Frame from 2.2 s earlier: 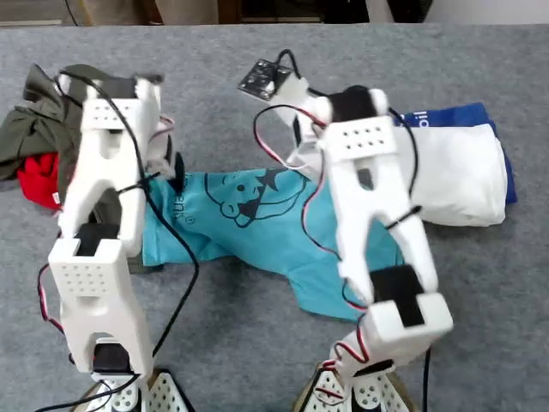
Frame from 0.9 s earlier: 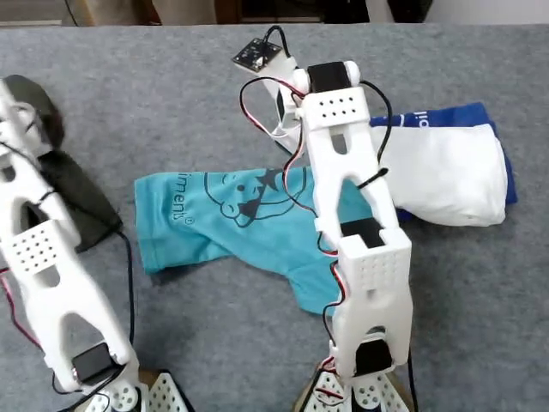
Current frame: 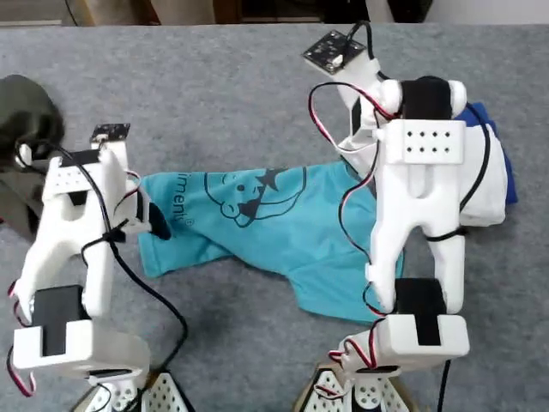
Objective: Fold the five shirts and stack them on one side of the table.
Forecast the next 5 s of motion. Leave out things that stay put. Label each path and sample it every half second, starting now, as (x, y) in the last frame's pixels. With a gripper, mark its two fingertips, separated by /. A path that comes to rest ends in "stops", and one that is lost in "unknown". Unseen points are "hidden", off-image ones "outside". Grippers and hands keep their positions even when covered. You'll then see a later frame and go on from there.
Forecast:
teal printed shirt: (276, 232) (280, 232) (232, 237) (222, 236) (223, 234) stops
left gripper: (127, 240)/(166, 237) (173, 235)/(182, 232) (102, 238)/(110, 234) (86, 226)/(99, 219) (84, 210)/(103, 199) (83, 194)/(107, 179) (79, 187)/(100, 174) (75, 183)/(91, 173) (70, 179)/(81, 172) (73, 208)/(83, 201) (75, 237)/(85, 231)
right gripper: (360, 182)/(371, 175) (363, 183)/(373, 176) (361, 181)/(371, 174) (346, 180)/(357, 173) (328, 180)/(341, 173) (311, 180)/(324, 173) (312, 181)/(326, 173) (318, 183)/(332, 174) (324, 185)/(338, 175) (304, 243)/(322, 227) (284, 301)/(305, 280)

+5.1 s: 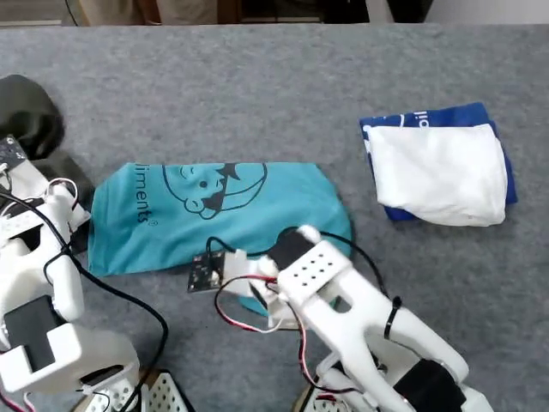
teal printed shirt: (224, 231) (224, 231) (223, 232) (221, 228) (218, 220) stops
left gripper: (75, 243)/(86, 237) (75, 243)/(86, 237) (75, 243)/(86, 237) (75, 243)/(86, 237) (76, 243)/(86, 237) (76, 244)/(86, 238) (76, 244)/(87, 238) (81, 233)/(95, 225) (90, 213)/(110, 201) (92, 200)/(116, 185) (71, 210)/(91, 198)
right gripper: (280, 312)/(302, 290) (285, 322)/(300, 304) (282, 310)/(291, 301) (277, 273)/(284, 266) (277, 234)/(285, 226) (277, 228)/(289, 217) (278, 221)/(293, 208) (288, 214)/(302, 201) (305, 206)/(315, 197) (318, 200)/(326, 193) (318, 201)/(327, 194)

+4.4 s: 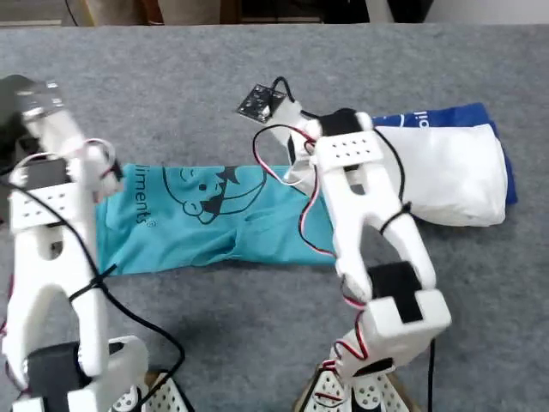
dark olive shirt: (31, 167) (30, 167) (29, 167) (20, 167) stops
left gripper: (96, 197)/(121, 183) (75, 208)/(96, 195) (54, 218)/(71, 208) (19, 228)/(33, 218) (22, 222)/(40, 208) (54, 240)/(79, 228) (68, 245)/(96, 232) (71, 240)/(100, 228) (89, 238)/(106, 230) (108, 226)/(117, 221) (120, 206)/(129, 203)
right gripper: (317, 200)/(326, 193) (318, 201)/(327, 194) (319, 202)/(328, 195) (315, 203)/(324, 197) (313, 204)/(322, 197) (313, 204)/(322, 197) (313, 204)/(322, 197) (313, 204)/(322, 197) (313, 204)/(322, 197) (322, 197)/(331, 190) (336, 185)/(346, 179)

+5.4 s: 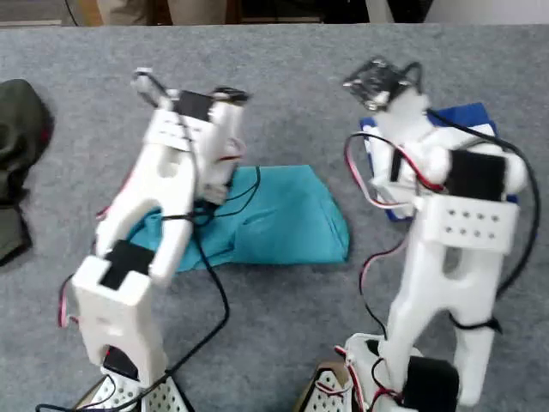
teal printed shirt: (243, 218) (254, 217) (267, 219) stops
left gripper: (202, 216)/(210, 216) (249, 185)/(257, 186) (296, 184)/(305, 185) (308, 189)/(318, 190) (320, 193)/(331, 195) (310, 188)/(324, 189) (210, 139)/(237, 137) (119, 180)/(145, 173) (92, 221)/(108, 213) (96, 220)/(108, 214) (86, 222)/(99, 214)
right gripper: (393, 213)/(403, 208) (415, 225)/(425, 220) (415, 225)/(425, 220) (420, 227)/(430, 222) (425, 229)/(435, 224) (419, 231)/(430, 226) (371, 233)/(381, 227) (331, 218)/(343, 210) (313, 190)/(326, 181) (304, 176)/(319, 167) (278, 227)/(293, 212)

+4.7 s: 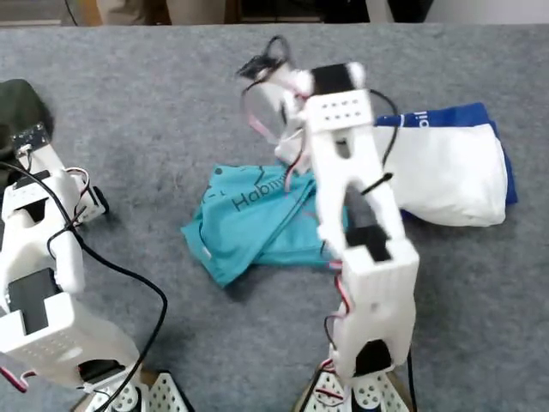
teal printed shirt: (267, 220) (267, 220) (267, 220) (267, 219) (269, 217) (271, 215) (276, 208) (276, 206) (276, 209) (274, 215) (274, 215)
left gripper: (96, 220)/(108, 213) (79, 223)/(93, 215) (46, 237)/(58, 230) (19, 247)/(30, 242) (19, 247)/(30, 242) (19, 247)/(30, 242) (19, 247)/(30, 242) (45, 226)/(62, 216) (115, 217)/(135, 206) (158, 211)/(179, 198) (217, 204)/(240, 193)
right gripper: (300, 175)/(316, 165) (262, 261)/(278, 244) (242, 275)/(253, 261) (228, 282)/(234, 271) (243, 251)/(250, 243) (269, 210)/(275, 203) (286, 161)/(293, 154) (281, 154)/(288, 147) (283, 160)/(293, 146) (342, 171)/(359, 147) (442, 182)/(461, 163)

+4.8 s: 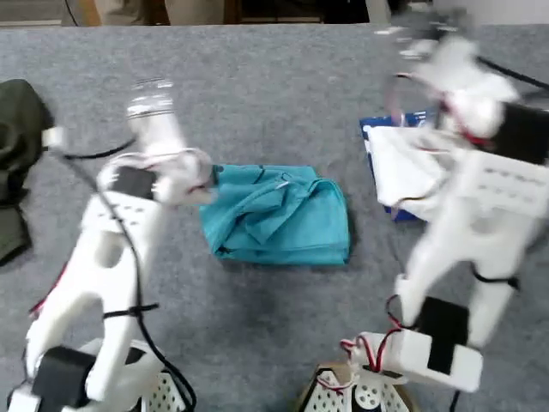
teal printed shirt: (274, 215) (274, 215) (274, 215) (274, 214) (273, 214) (273, 214) (273, 214) (270, 213) (256, 209) (236, 210) (216, 215)
left gripper: (190, 199)/(216, 185) (256, 212)/(276, 205) (322, 224)/(335, 224) (285, 193)/(304, 193) (223, 151)/(249, 148) (202, 138)/(232, 135) (245, 170)/(272, 168) (264, 191)/(288, 190) (188, 168)/(203, 167) (120, 181)/(133, 177) (56, 236)/(77, 227)
right gripper: (427, 173)/(447, 152) (464, 195)/(482, 179) (500, 217)/(516, 206) (508, 221)/(523, 211) (508, 221)/(523, 211) (495, 220)/(510, 210) (461, 217)/(477, 208) (435, 215)/(451, 206) (433, 215)/(450, 206) (399, 213)/(414, 205) (331, 212)/(341, 204)

